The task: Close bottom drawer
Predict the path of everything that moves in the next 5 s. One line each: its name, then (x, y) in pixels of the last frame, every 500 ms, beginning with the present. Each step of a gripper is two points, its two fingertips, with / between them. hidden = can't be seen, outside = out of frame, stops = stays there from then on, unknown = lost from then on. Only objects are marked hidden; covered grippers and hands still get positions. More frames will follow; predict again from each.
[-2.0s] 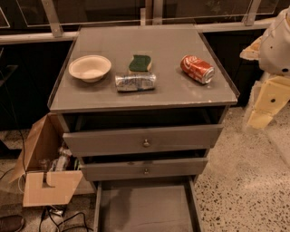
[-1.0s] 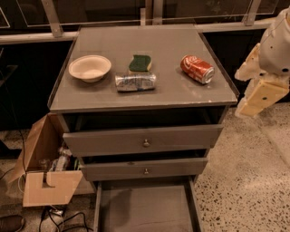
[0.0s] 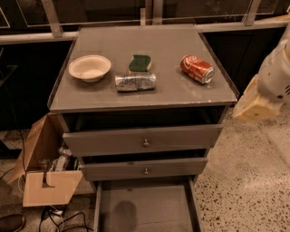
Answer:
robot gripper with yellow fingers: (233, 112)/(233, 116) (230, 156)/(231, 160) (229, 171)/(230, 175) (227, 183)/(228, 188) (222, 207)/(222, 211) (218, 217)/(219, 221) (214, 230)/(215, 230) outside outside outside outside

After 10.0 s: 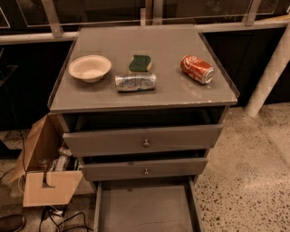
gray wooden drawer with metal knob: (148, 212) (148, 212) (148, 212) (148, 212) (148, 208) (148, 205) (147, 204) (147, 202) (147, 201) (146, 200) (146, 198)
robot gripper with yellow fingers: outside outside outside outside outside (177, 230)/(179, 230) (174, 229)/(176, 227) (172, 226)/(174, 223) (171, 224)/(174, 222) (171, 221)/(173, 219) (169, 218)/(171, 216)

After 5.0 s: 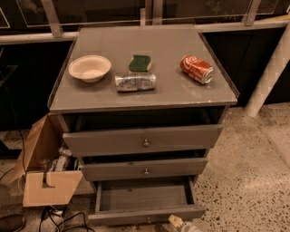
gray wooden drawer with metal knob: (146, 198) (146, 197) (146, 195) (146, 194) (146, 194) (145, 191) (145, 188) (145, 188) (145, 187) stops
robot gripper with yellow fingers: (169, 218)/(171, 216) (165, 215)/(167, 212) (162, 211)/(164, 209) (162, 210)/(164, 208) (162, 210)/(164, 208) (162, 205)/(164, 203) (162, 200)/(164, 198) (162, 198)/(164, 196) (161, 194)/(163, 192) (160, 189)/(163, 187) (166, 193)/(168, 191)

